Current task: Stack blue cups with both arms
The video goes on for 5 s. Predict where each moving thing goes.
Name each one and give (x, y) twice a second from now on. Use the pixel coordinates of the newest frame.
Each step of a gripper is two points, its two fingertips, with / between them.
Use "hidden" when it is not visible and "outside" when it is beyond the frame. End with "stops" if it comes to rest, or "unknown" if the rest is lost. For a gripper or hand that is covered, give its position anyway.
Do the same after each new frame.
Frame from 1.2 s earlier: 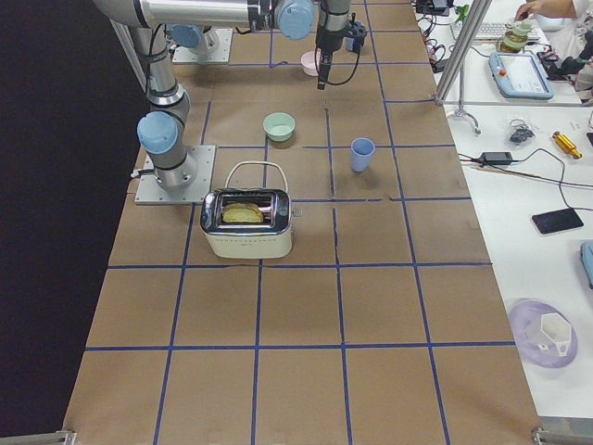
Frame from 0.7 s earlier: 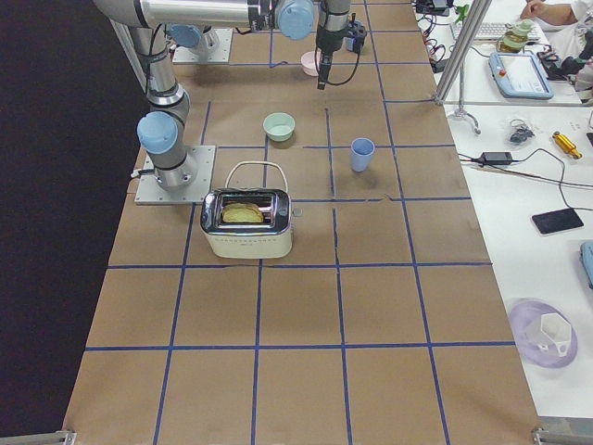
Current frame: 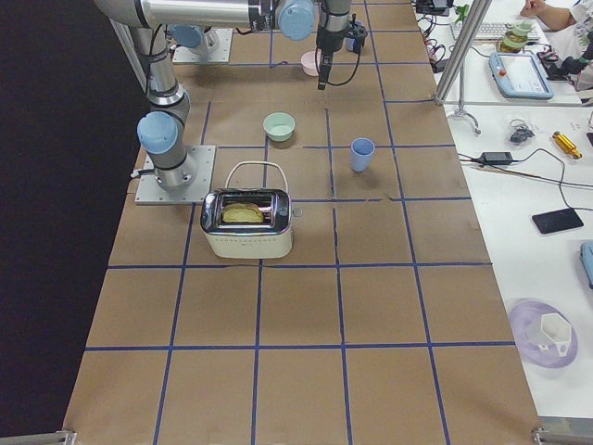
blue cup: (361, 155) (361, 155) (361, 155) (361, 155) (361, 155) (361, 155) (360, 155) (358, 156) (359, 147) (362, 128) (358, 108)
blue cup: (351, 37) (351, 37) hidden hidden hidden (351, 37) (355, 40) (359, 58) (360, 79) (358, 92) (358, 92)
robot's left gripper: outside outside/(334, 1) (348, 7)/(350, 19) (354, 19)/(356, 31) (352, 27)/(354, 39) (352, 35)/(353, 38) (356, 36)/(356, 37) (364, 55)/(364, 55) (364, 82)/(364, 83) (357, 86)/(358, 91) (352, 60)/(356, 75)
robot's right gripper: (324, 71)/(321, 89) (331, 73)/(329, 92) (360, 96)/(360, 116) (380, 117)/(384, 138) (373, 139)/(375, 160) (365, 149)/(366, 170) (357, 154)/(358, 171) (357, 162)/(357, 166) (362, 159)/(362, 161) (362, 132)/(362, 134) (347, 110)/(347, 112)

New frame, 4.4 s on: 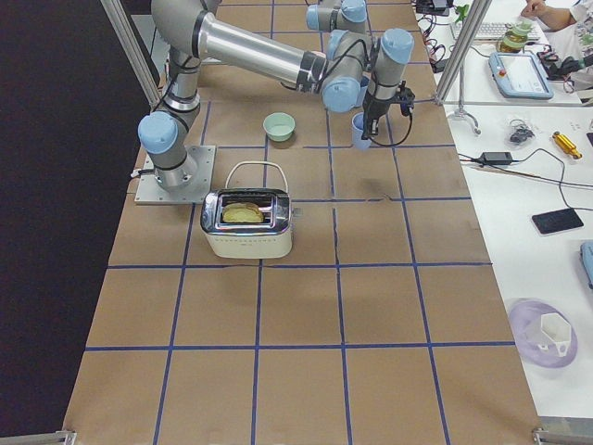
blue cup: (362, 131) (359, 111) (355, 91) (354, 77) (357, 68) (360, 60) (360, 67) (360, 74) (359, 81) stops
robot's left gripper: (357, 87)/(358, 91) (353, 65)/(356, 79) (342, 20)/(343, 34) outside outside stops
robot's right gripper: (363, 136)/(363, 138) (349, 112)/(349, 114) (348, 101)/(348, 102) (357, 77)/(357, 78) (356, 55)/(355, 56) (357, 61)/(357, 62) (358, 69)/(358, 70) (359, 73)/(358, 76) (369, 59)/(364, 73) (357, 60)/(355, 76) (333, 71)/(331, 89)

